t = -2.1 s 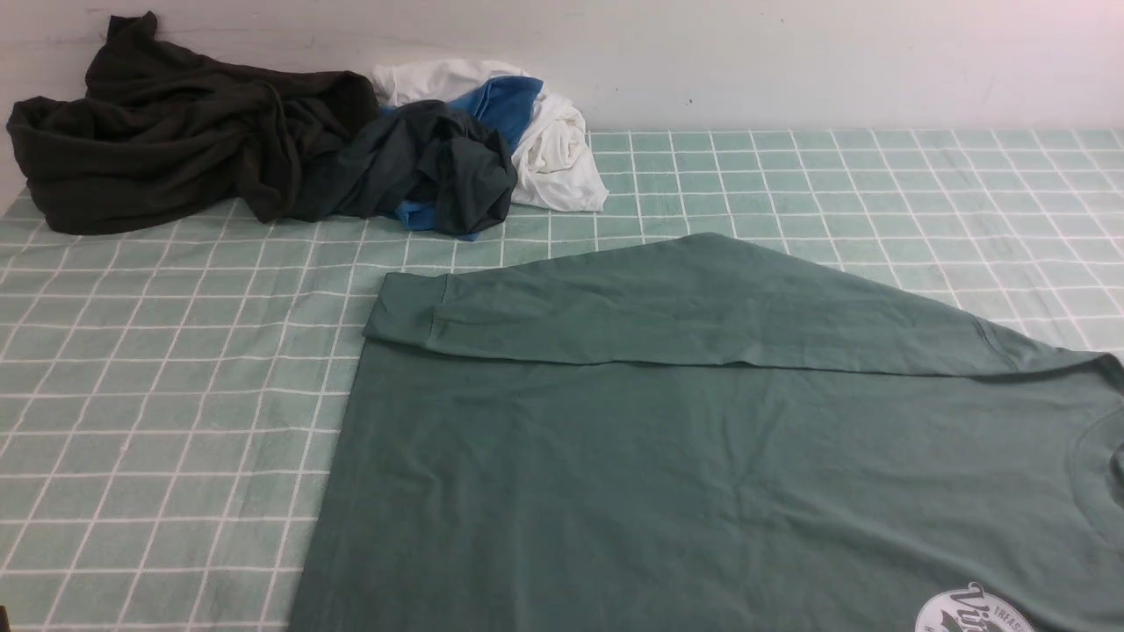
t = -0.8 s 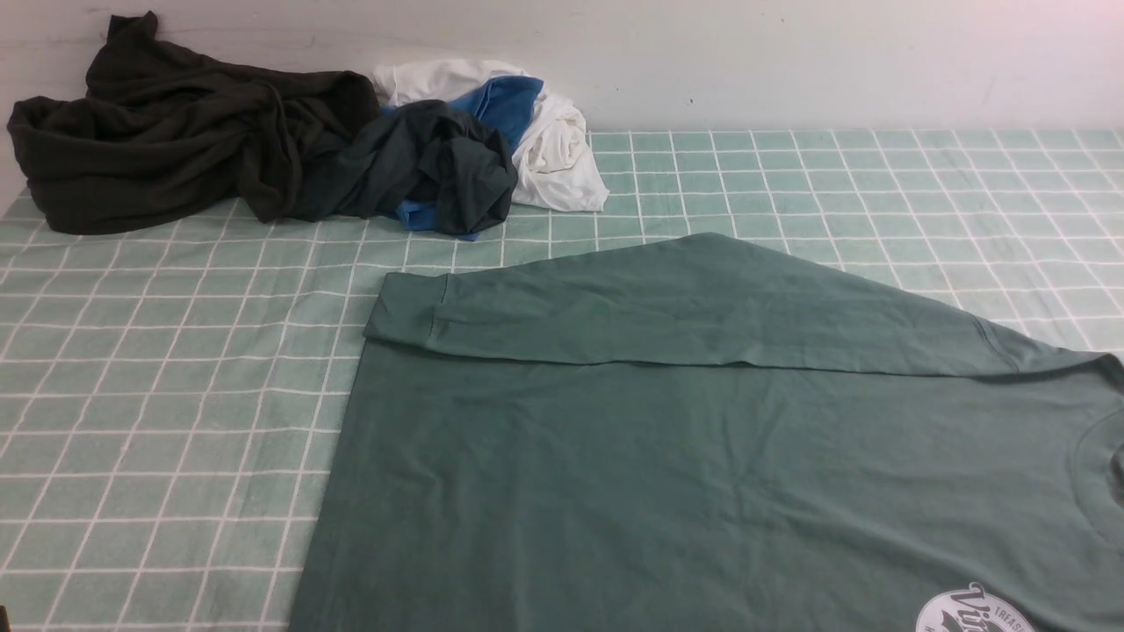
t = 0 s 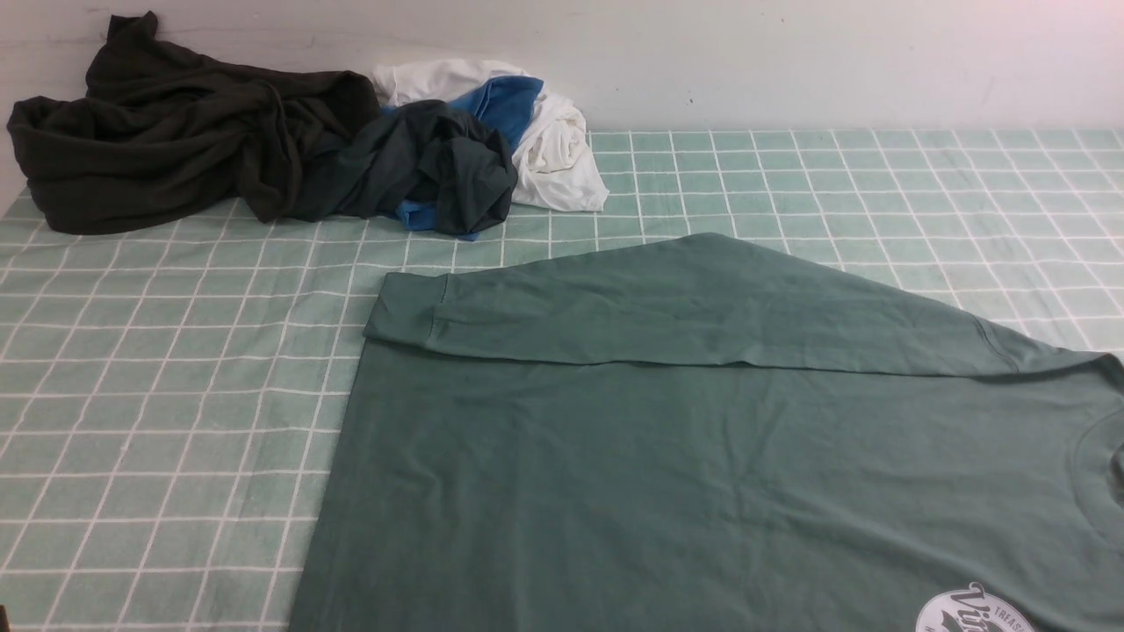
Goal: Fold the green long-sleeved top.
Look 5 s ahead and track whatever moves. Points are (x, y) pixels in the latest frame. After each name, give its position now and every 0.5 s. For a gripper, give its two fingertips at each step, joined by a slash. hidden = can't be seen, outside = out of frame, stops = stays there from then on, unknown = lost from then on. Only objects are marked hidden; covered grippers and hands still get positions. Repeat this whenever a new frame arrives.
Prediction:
robot's left gripper: outside outside (78, 580)/(78, 580) (40, 491)/(41, 491) (213, 585)/(214, 585) outside outside (420, 511)/(423, 515) (435, 447)/(437, 451) (392, 396)/(425, 425) (350, 317)/(401, 330)
robot's right gripper: outside outside outside outside (1122, 569)/(1122, 569) outside outside outside outside outside (1085, 492)/(1087, 491)

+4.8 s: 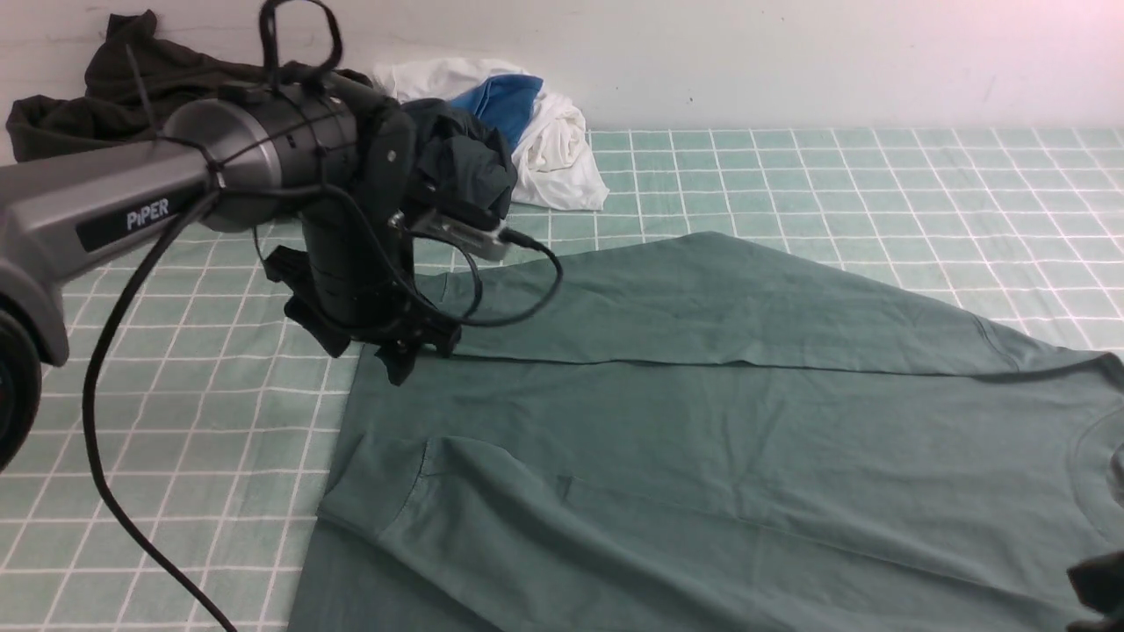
green long-sleeved top: (734, 478) (734, 478) (733, 476) (733, 474) (726, 477) (719, 486) (711, 495) stops
robot's left gripper: (346, 348)/(398, 373) (370, 322)/(419, 333) (382, 326)/(408, 332) (391, 312)/(400, 314) (353, 305)/(365, 306) outside outside outside outside outside outside
robot's right gripper: (1092, 585)/(1095, 585) (1059, 514)/(1061, 513) (1035, 533)/(1038, 532) (1034, 527)/(1035, 526) (1028, 540)/(1030, 539) (1034, 531)/(1036, 531) (1045, 598)/(1047, 597) (1021, 618)/(1023, 617) (1020, 615)/(1022, 614) outside outside

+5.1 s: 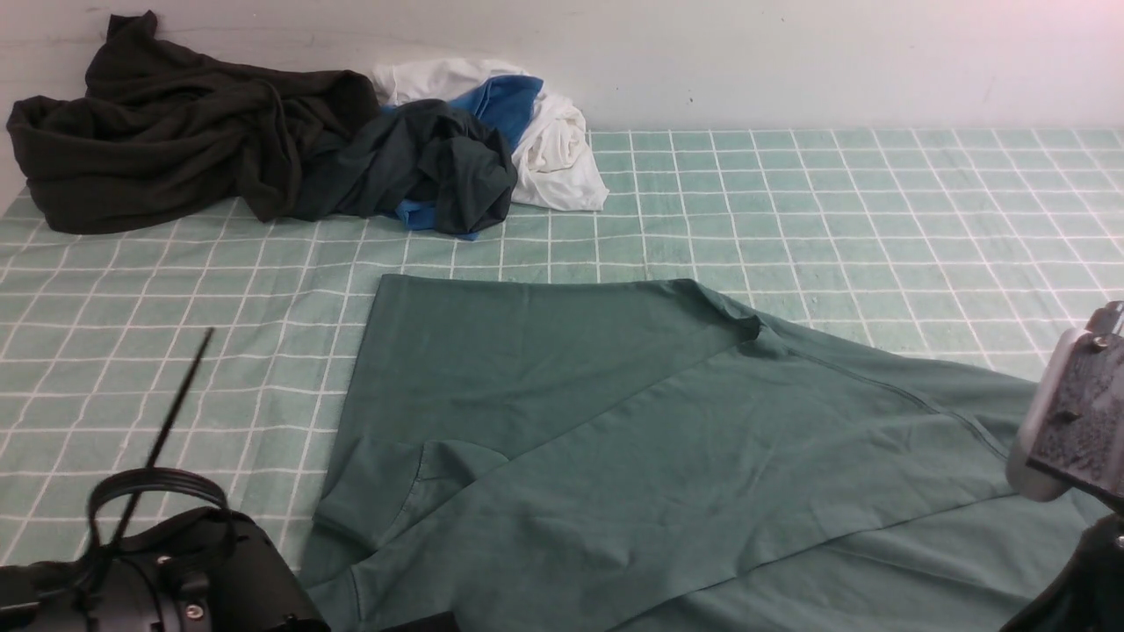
green long-sleeved top: (708, 497) (708, 497) (703, 499) (699, 502) (696, 504) (696, 504) (696, 504) (696, 504) (696, 504) (690, 495) (675, 454)
robot's left gripper: outside outside outside outside outside outside outside outside outside outside (309, 342)/(311, 344)
robot's right gripper: outside outside outside outside outside outside outside outside outside outside (957, 372)/(958, 368)

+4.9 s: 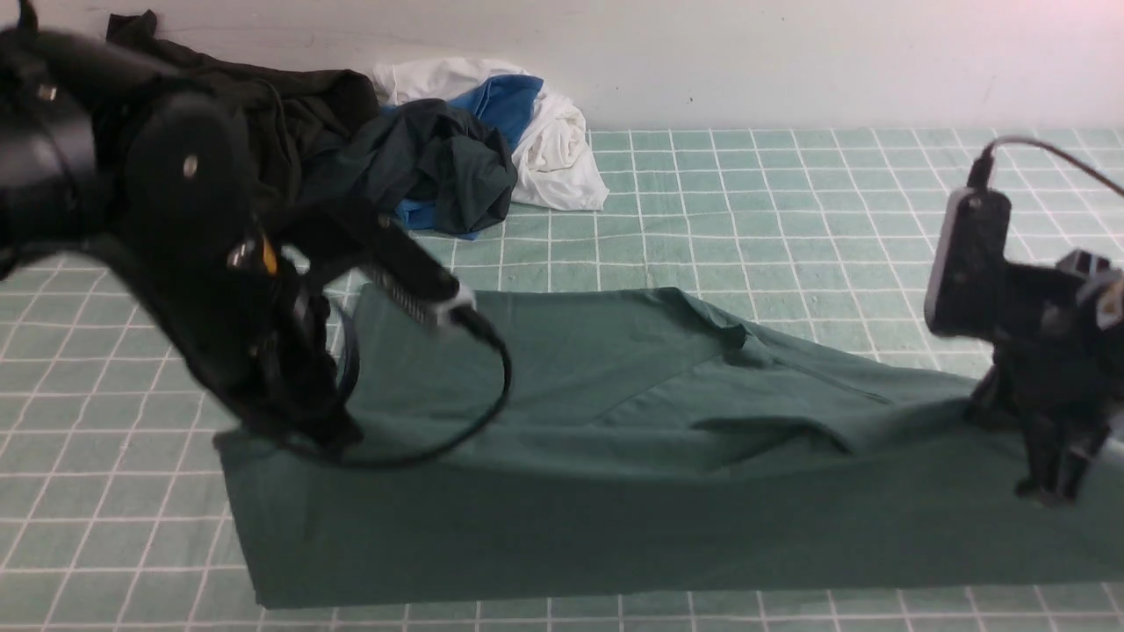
green long-sleeved top: (667, 462) (707, 421) (711, 417) (709, 418) (709, 418) (704, 417) (693, 398) (683, 375) (690, 381) (696, 386) (724, 382)
robot's left gripper: (293, 417)/(295, 419) (341, 271)/(343, 272) (381, 366)/(399, 392) (385, 398)/(392, 409) (377, 372)/(399, 405) (378, 386)/(390, 404) (374, 253)/(375, 254) (366, 273)/(376, 281) (388, 170)/(413, 182) (429, 253)/(429, 253) (429, 236)/(429, 236)
robot's right gripper: (982, 415)/(983, 411) (885, 302)/(887, 300) (877, 338)/(878, 336) (875, 341)/(877, 339) (873, 341)/(874, 339) (873, 341)/(875, 339) (869, 319)/(870, 316) (854, 296)/(869, 282) (1014, 255)/(1074, 243) (1112, 404)/outside (1114, 428)/outside

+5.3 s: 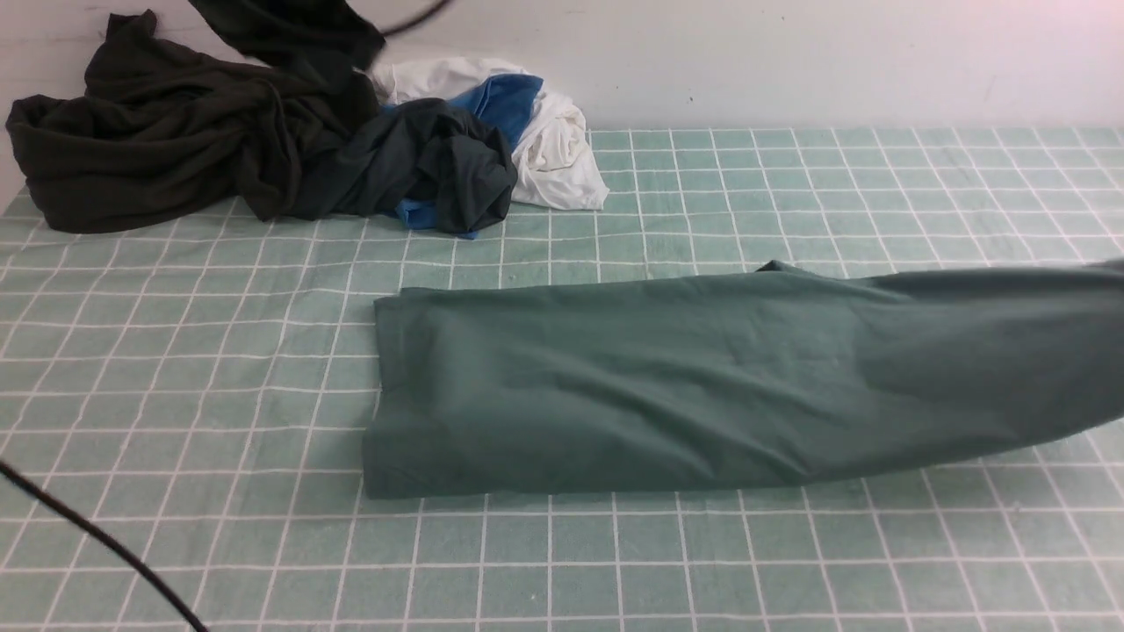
green long-sleeved top: (741, 379) (717, 351) (644, 380) (603, 396) stops
robot's left gripper: (337, 69)/(337, 69) outside outside outside outside stops
robot's right gripper: outside (830, 122)/(841, 117) (424, 326)/(435, 320) (492, 357)/(549, 319) (492, 434)/(538, 390) (769, 227)/(803, 203) (1004, 315)/(1004, 315) (1031, 291)/(1031, 291) outside outside outside

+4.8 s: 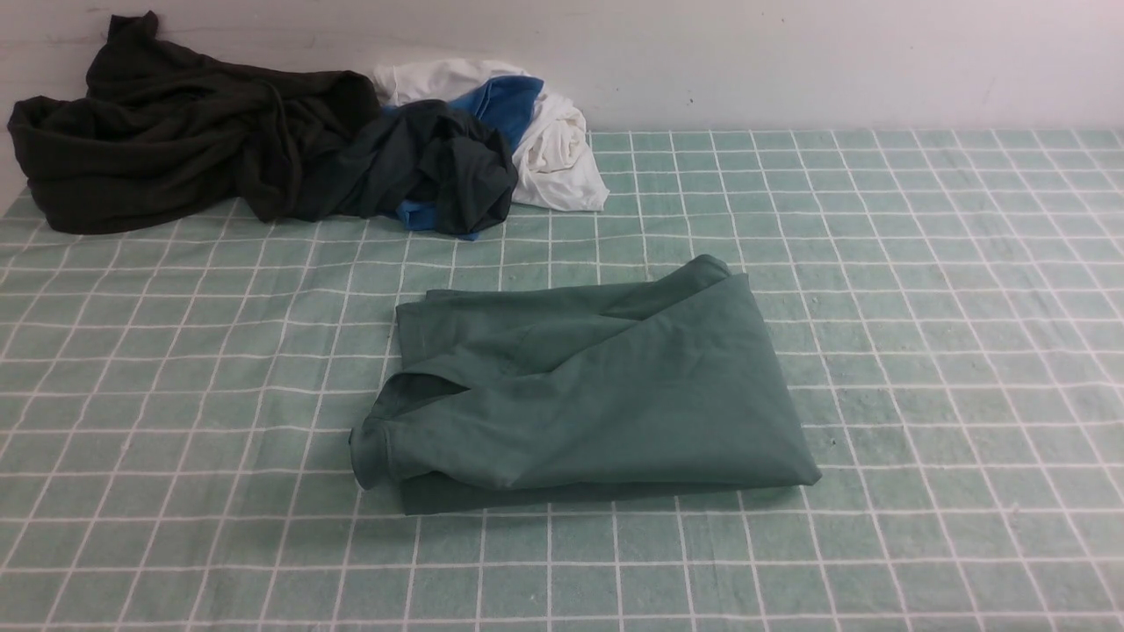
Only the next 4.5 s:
robot's left gripper: outside outside outside outside (40, 630)/(40, 630) stops

